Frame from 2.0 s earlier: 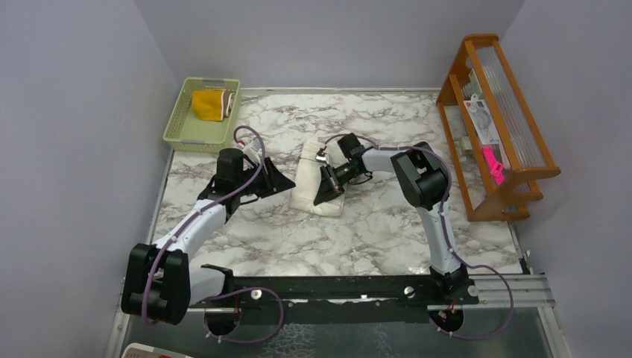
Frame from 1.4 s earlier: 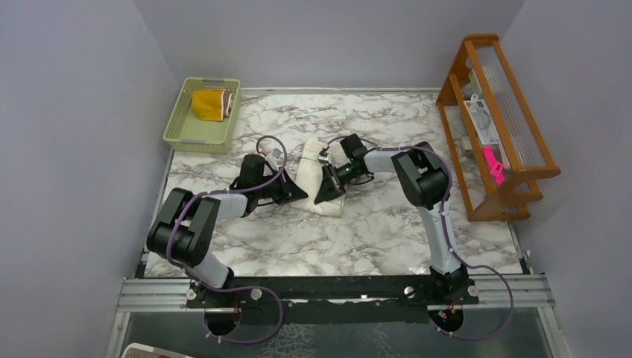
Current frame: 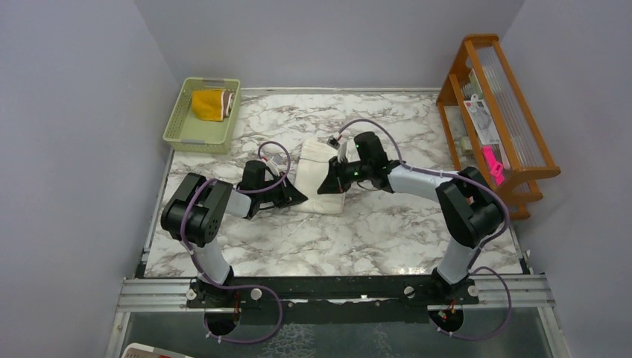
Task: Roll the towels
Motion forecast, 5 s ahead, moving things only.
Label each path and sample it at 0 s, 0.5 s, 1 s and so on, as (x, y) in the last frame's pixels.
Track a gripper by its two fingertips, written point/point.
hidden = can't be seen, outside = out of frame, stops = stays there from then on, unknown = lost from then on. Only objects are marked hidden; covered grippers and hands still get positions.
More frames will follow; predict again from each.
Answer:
white towel: (320, 178) (320, 178) (320, 178) (320, 178) (321, 178) (321, 178) (322, 178) (323, 179) (323, 187) (323, 195) (323, 201)
robot's left gripper: (307, 198)/(307, 198) (307, 198)/(307, 197) (307, 197)/(307, 197) (307, 196)/(307, 196) (307, 196)/(307, 196) (307, 196)/(307, 196) (307, 196)/(307, 196) (301, 189)/(304, 187) (280, 160)/(289, 157) (283, 170)/(291, 167) (306, 193)/(313, 191)
robot's right gripper: (318, 192)/(318, 191) (320, 205)/(320, 205) (328, 205)/(333, 202) (325, 220)/(327, 203) (335, 223)/(332, 209) (328, 215)/(325, 203) (325, 212)/(324, 206) (321, 215)/(321, 213) (322, 220)/(323, 219) (327, 217)/(327, 217) (331, 225)/(331, 225)

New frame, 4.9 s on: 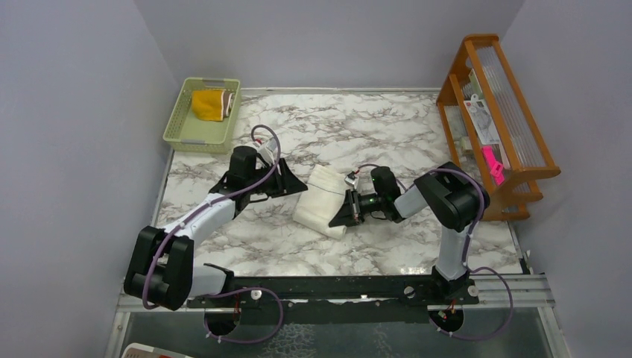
robot's left gripper: (301, 188)/(307, 187) (310, 205)/(315, 203) (311, 209)/(316, 207) (310, 213)/(314, 212) (311, 212)/(316, 211) (312, 212)/(316, 211) (312, 212)/(316, 211) (306, 210)/(310, 208) (290, 173)/(295, 171) (296, 184)/(302, 183) (320, 195)/(325, 193)
robot's right gripper: (330, 225)/(331, 225) (329, 221)/(330, 222) (330, 221)/(330, 222) (334, 199)/(340, 197) (327, 237)/(326, 223) (333, 232)/(329, 216) (334, 230)/(332, 219) (325, 226)/(325, 224) (325, 221)/(325, 219) (330, 217)/(330, 217) (338, 220)/(338, 221)

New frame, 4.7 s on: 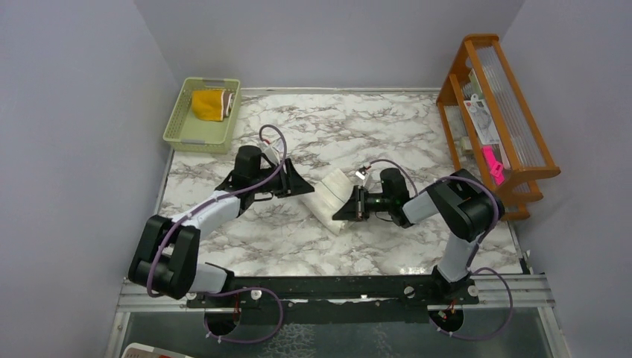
robot's left gripper: (308, 190)/(314, 188) (322, 196)/(327, 194) (324, 194)/(329, 193) (326, 192)/(330, 191) (327, 191)/(331, 190) (327, 190)/(331, 189) (327, 191)/(331, 190) (316, 185)/(323, 183) (314, 184)/(322, 182) (317, 196)/(325, 194) (323, 199)/(330, 198)
robot's right gripper: (333, 218)/(334, 218) (338, 219)/(338, 220) (337, 194)/(343, 196) (322, 224)/(328, 203) (331, 227)/(335, 208) (337, 222)/(341, 204) (337, 213)/(339, 208) (339, 202)/(340, 200) (333, 219)/(334, 218) stops

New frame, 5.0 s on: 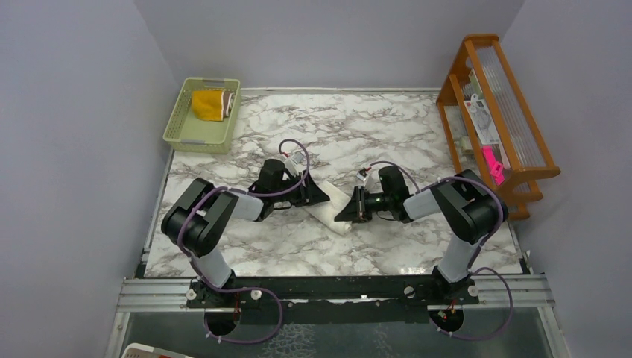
white towel: (332, 207) (332, 205) (332, 203) (334, 201) (335, 197) (337, 195) (338, 194) (338, 194) (331, 185) (294, 149) (211, 121)
robot's left gripper: (323, 199)/(329, 198) (325, 196)/(331, 195) (326, 196)/(332, 195) (327, 195)/(333, 194) (327, 192)/(333, 193) (295, 159)/(311, 156) (317, 201)/(333, 196) (331, 189)/(342, 183) (333, 183)/(336, 181) (295, 136)/(298, 134) (192, 121)/(195, 116)
robot's right gripper: (336, 220)/(337, 220) (339, 211)/(350, 205) (326, 231)/(335, 211) (331, 228)/(338, 209) (339, 211)/(340, 210) (339, 204)/(340, 203) (342, 199)/(343, 199) (343, 201)/(344, 202) (343, 191)/(343, 197) (361, 159)/(365, 157) (357, 167)/(361, 165)

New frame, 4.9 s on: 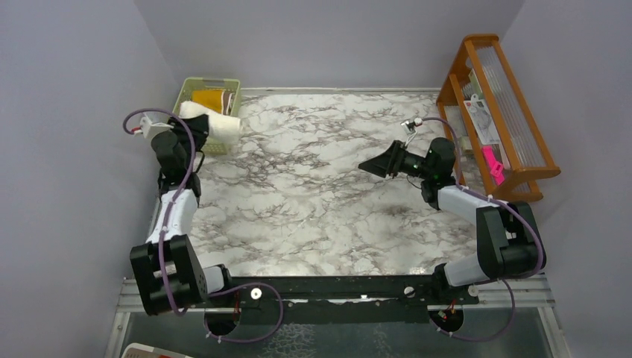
robot's left gripper: (203, 120)/(206, 115) (185, 114)/(186, 109) (202, 104)/(204, 99) (204, 113)/(206, 108) (200, 123)/(207, 102) (199, 131)/(204, 107) (195, 110)/(210, 87) (282, 152)/(308, 159) (275, 147)/(302, 156) (221, 136)/(250, 131) (208, 134)/(231, 122)
robot's right gripper: (359, 166)/(363, 164) (355, 174)/(359, 171) (355, 177)/(360, 174) (355, 177)/(360, 175) (355, 179)/(361, 176) (356, 177)/(362, 173) (359, 175)/(366, 170) (375, 151)/(391, 150) (385, 150)/(404, 149) (388, 151)/(412, 150) (381, 159)/(404, 156)

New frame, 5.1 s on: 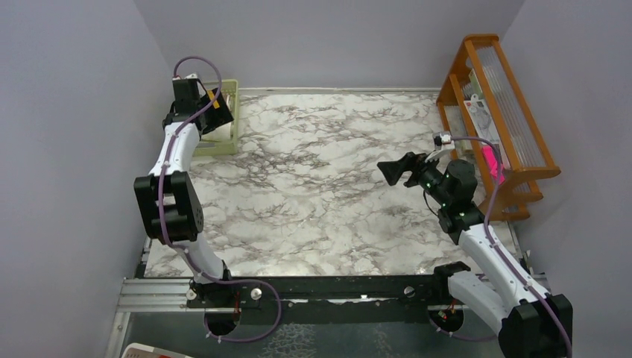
white towel: (207, 129) (207, 128) (207, 128) (208, 122) (209, 118) stops
robot's left gripper: (208, 127)/(231, 117) (211, 126)/(220, 123) (211, 142)/(214, 142) (213, 139)/(215, 138) (212, 128)/(214, 128) (204, 132)/(220, 129) (194, 138)/(209, 135) (194, 125)/(208, 122) (195, 124)/(210, 121) (190, 123)/(214, 118) (202, 95)/(232, 93)
robot's right gripper: (379, 163)/(401, 159) (377, 166)/(398, 160) (376, 167)/(396, 161) (376, 168)/(396, 162) (375, 169)/(395, 163) (373, 171)/(392, 165) (369, 175)/(388, 168) (368, 175)/(387, 167) (368, 175)/(386, 168) (367, 176)/(386, 169) (373, 160)/(394, 163)

